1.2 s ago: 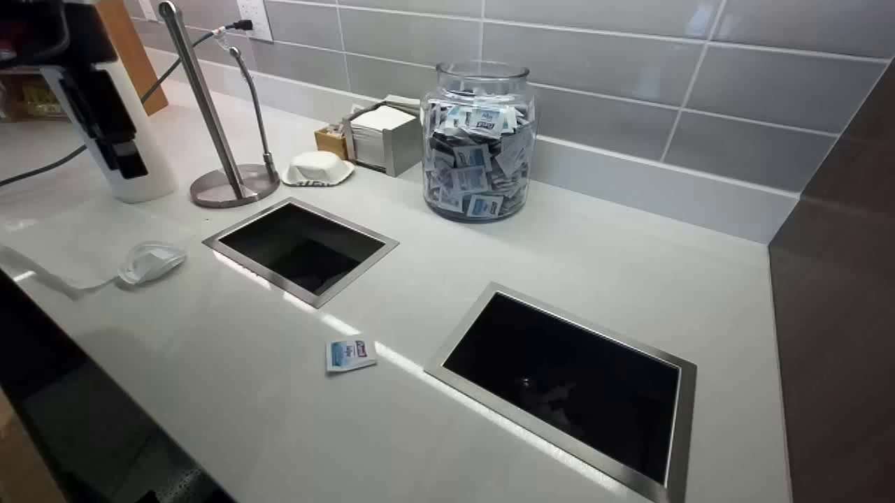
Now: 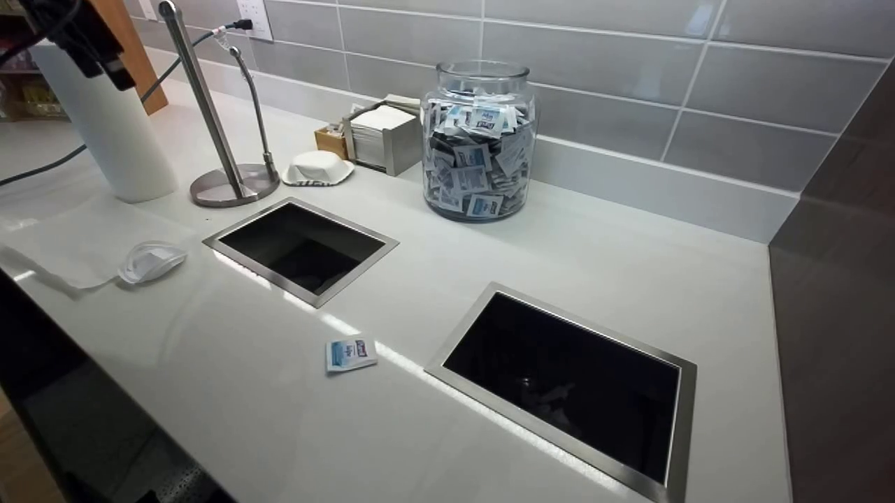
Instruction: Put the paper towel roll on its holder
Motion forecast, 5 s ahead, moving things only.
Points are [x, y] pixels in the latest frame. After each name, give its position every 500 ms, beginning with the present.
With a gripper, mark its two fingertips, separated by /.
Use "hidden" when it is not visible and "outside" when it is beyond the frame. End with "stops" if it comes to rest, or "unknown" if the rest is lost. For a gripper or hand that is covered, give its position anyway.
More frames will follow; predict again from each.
white paper towel roll: [109, 119] [109, 119] [109, 119] [109, 118] [110, 112] [103, 73] [97, 34] [92, 3] hidden hidden hidden
black robot gripper: [124, 88]/[92, 75] [118, 66]/[84, 57] [112, 49]/[77, 42] [110, 58]/[77, 49] [103, 59]/[83, 49] outside outside outside outside outside outside

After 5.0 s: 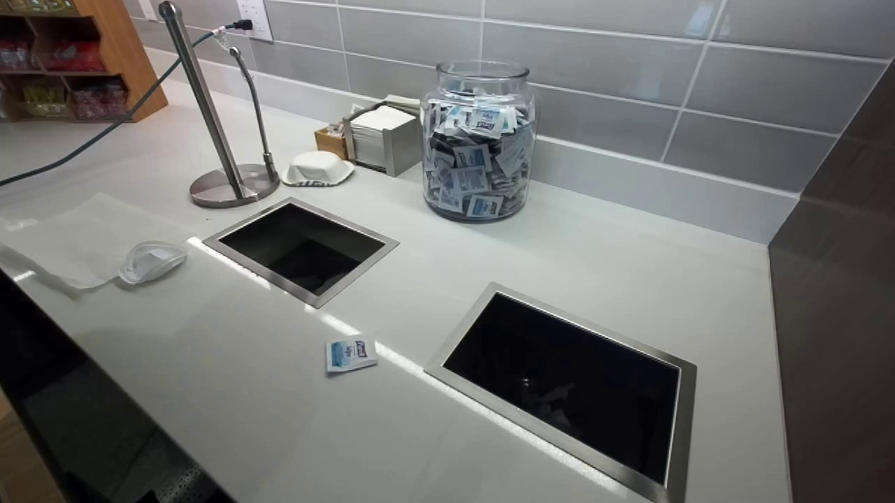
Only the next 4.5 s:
white paper towel roll: hidden hidden [152, 0] [159, 0] [161, 1] [162, 3] [167, 7] [178, 36] [192, 73] [206, 111]

